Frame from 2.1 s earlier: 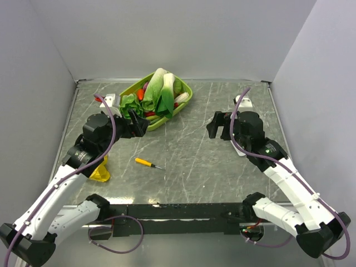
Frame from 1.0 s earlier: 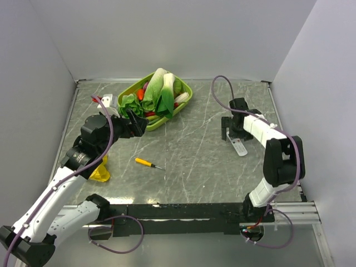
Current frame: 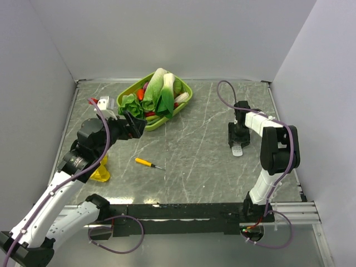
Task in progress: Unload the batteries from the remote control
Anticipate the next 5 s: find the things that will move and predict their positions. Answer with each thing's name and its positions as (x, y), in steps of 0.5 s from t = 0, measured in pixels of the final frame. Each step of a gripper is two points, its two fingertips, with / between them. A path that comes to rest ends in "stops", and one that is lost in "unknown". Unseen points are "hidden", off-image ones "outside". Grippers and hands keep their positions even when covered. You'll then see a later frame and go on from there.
white remote control: (236, 142) (209, 145) (186, 149) (178, 152) (176, 157) (175, 161) hidden (176, 151) (184, 154) (182, 157) (179, 159)
robot's left gripper: (129, 120)/(146, 120) (130, 124)/(147, 121) (150, 139)/(161, 132) (163, 141)/(173, 135) (169, 143)/(171, 142) (167, 146)/(168, 144) (164, 145)/(166, 143) (154, 134)/(166, 128) (159, 143)/(169, 142) (166, 152)/(172, 156) (170, 161)/(172, 164)
robot's right gripper: (231, 147)/(241, 147) (205, 146)/(214, 144) (182, 156)/(188, 152) (176, 159)/(181, 155) (173, 161)/(178, 157) (168, 167)/(180, 156) (172, 162)/(178, 157) (179, 157)/(181, 155) (184, 156)/(187, 154) (183, 161)/(185, 158) (184, 162)/(185, 159)

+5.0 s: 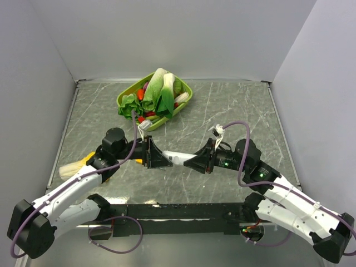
white remote control: (179, 159) (179, 160) (179, 163) (179, 168) stops
white battery cover: (189, 160) (188, 160) (188, 162) (187, 168) stops
robot's left gripper: (170, 161)/(172, 164) (174, 163)/(174, 164) (173, 166)/(175, 166) (174, 172)/(175, 171) stops
robot's right gripper: (184, 162)/(185, 159) (184, 163)/(185, 159) (192, 156)/(205, 151) (188, 163)/(197, 162) (187, 166)/(195, 166) (186, 166)/(193, 167) (186, 167)/(192, 167) (186, 167)/(192, 167) (186, 169)/(191, 170) (189, 171)/(195, 171) (187, 167)/(193, 168)

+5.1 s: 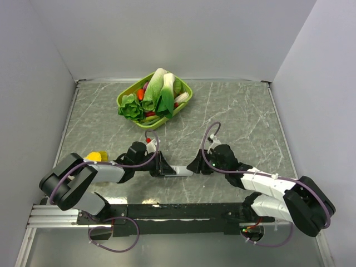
robot's right gripper: (187, 167)/(193, 167) (187, 167)/(193, 167) (187, 167)/(192, 167) (187, 168)/(192, 169) (186, 168)/(191, 169) (187, 169)/(191, 170) (187, 169)/(191, 170) (187, 169)/(191, 170) (188, 169)/(192, 170) (189, 168)/(193, 169) (188, 156)/(193, 156)

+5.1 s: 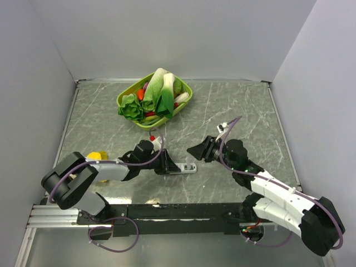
yellow-handled screwdriver: hidden hidden hidden hidden (151, 160) (151, 159) (151, 159) (149, 163) (159, 159) (171, 159) (175, 158)
robot's left gripper: (178, 171)/(180, 171) (178, 171)/(180, 170) (171, 174)/(178, 172) (158, 173)/(171, 166) (135, 163)/(145, 153) (132, 161)/(141, 151) (137, 158)/(142, 153) (141, 153)/(142, 153) (166, 138)/(166, 138) (176, 147)/(176, 148) (169, 145)/(178, 149)
robot's right gripper: (188, 149)/(193, 149) (193, 153)/(201, 154) (196, 155)/(204, 155) (197, 156)/(205, 156) (196, 157)/(204, 157) (197, 158)/(205, 158) (196, 159)/(205, 158) (194, 161)/(202, 159) (183, 160)/(190, 153) (166, 160)/(170, 154) (171, 153)/(172, 153)

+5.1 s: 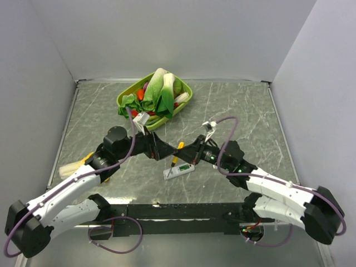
yellow-handled screwdriver: (176, 157) (187, 147) (188, 148) (185, 154) (186, 161) (184, 164) (190, 163) (201, 165) (203, 168) (203, 166) (201, 160)
robot's left gripper: (168, 145)/(177, 149) (178, 160)/(181, 164) (180, 166)/(180, 166) (175, 173)/(175, 173) (174, 178)/(174, 178) (173, 180)/(173, 180) (163, 154)/(171, 160) (157, 161)/(168, 160) (164, 168)/(175, 169) (166, 173)/(176, 174) (170, 167)/(178, 166)
robot's right gripper: (173, 152)/(174, 151) (186, 140)/(187, 139) (185, 147)/(192, 139) (190, 156)/(198, 134) (190, 169)/(193, 148) (187, 168)/(187, 165) (194, 161)/(195, 159) (203, 168)/(205, 167) (201, 171)/(203, 170) (202, 168)/(205, 168) (199, 160)/(202, 159)

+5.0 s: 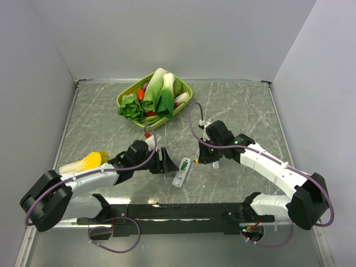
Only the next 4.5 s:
yellow-handled screwdriver: (201, 160) (198, 159) (196, 158) (195, 157) (194, 157) (192, 158) (188, 158) stops
robot's left gripper: (170, 169)/(178, 168) (172, 163)/(172, 163) (180, 167)/(180, 167) (178, 172)/(178, 172) (176, 171)/(176, 171) (178, 176)/(178, 176) (168, 162)/(171, 161) (172, 162)/(175, 160) (174, 164)/(176, 162) (175, 163)/(178, 162)
robot's right gripper: (200, 161)/(202, 160) (198, 159)/(201, 158) (194, 156)/(196, 155) (195, 159)/(197, 158) (192, 161)/(194, 159) (192, 160)/(194, 159) (188, 161)/(190, 159) (189, 161)/(191, 158) (189, 158)/(190, 155) (187, 158)/(188, 155)

